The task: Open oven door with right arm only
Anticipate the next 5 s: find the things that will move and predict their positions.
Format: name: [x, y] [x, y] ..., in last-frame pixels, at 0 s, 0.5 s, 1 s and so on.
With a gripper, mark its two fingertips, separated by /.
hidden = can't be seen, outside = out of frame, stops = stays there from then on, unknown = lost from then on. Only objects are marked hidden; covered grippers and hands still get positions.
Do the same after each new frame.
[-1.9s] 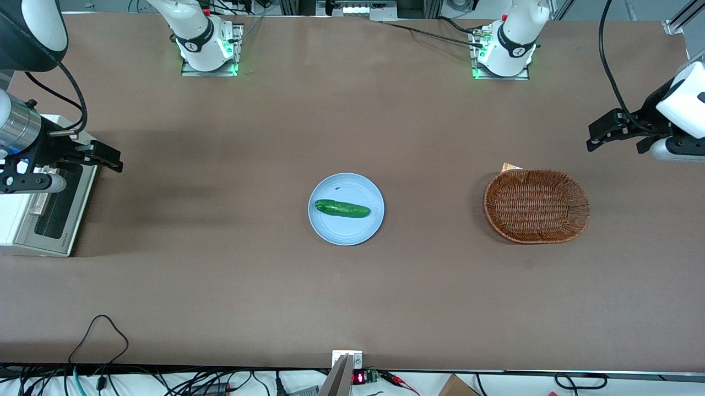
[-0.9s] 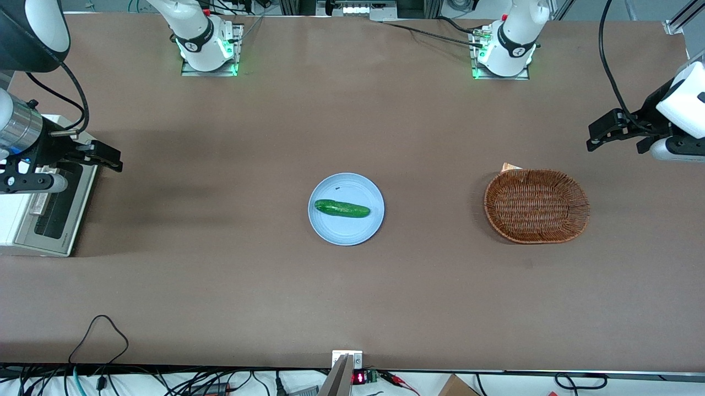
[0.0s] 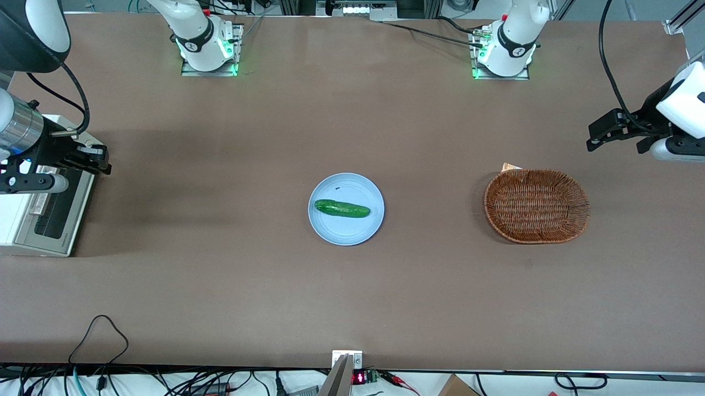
left gripper: [110, 172]/[108, 155] [108, 172]/[108, 155] [103, 176]/[105, 162] [98, 183]/[100, 172] [75, 194]/[77, 184] [60, 200]/[62, 190] [51, 201]/[53, 192] [49, 201]/[51, 192] [49, 201]/[51, 192] [56, 201]/[58, 192] [78, 201]/[81, 192]

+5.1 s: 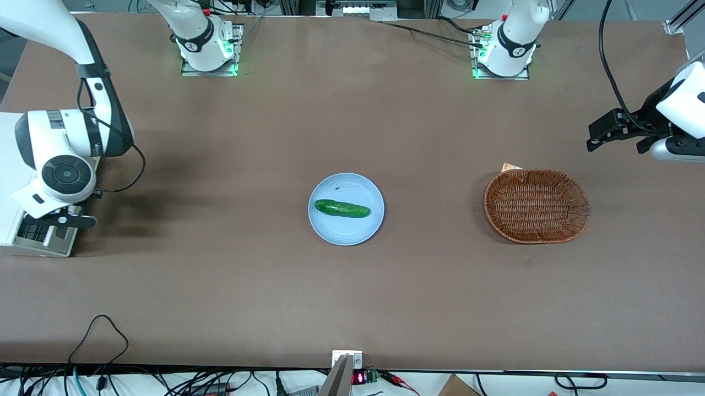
toaster oven door: [69, 202] [80, 202] [89, 204] [98, 206] [101, 208] [104, 209] stops
left gripper: [84, 201]/[86, 192] [109, 203]/[111, 195] [123, 207]/[126, 198] [138, 210]/[140, 202] [144, 211]/[146, 203] [149, 211]/[151, 204] [153, 212]/[156, 204] [170, 214]/[172, 206] [171, 217]/[173, 207] [161, 209]/[164, 197] [139, 188]/[140, 175]

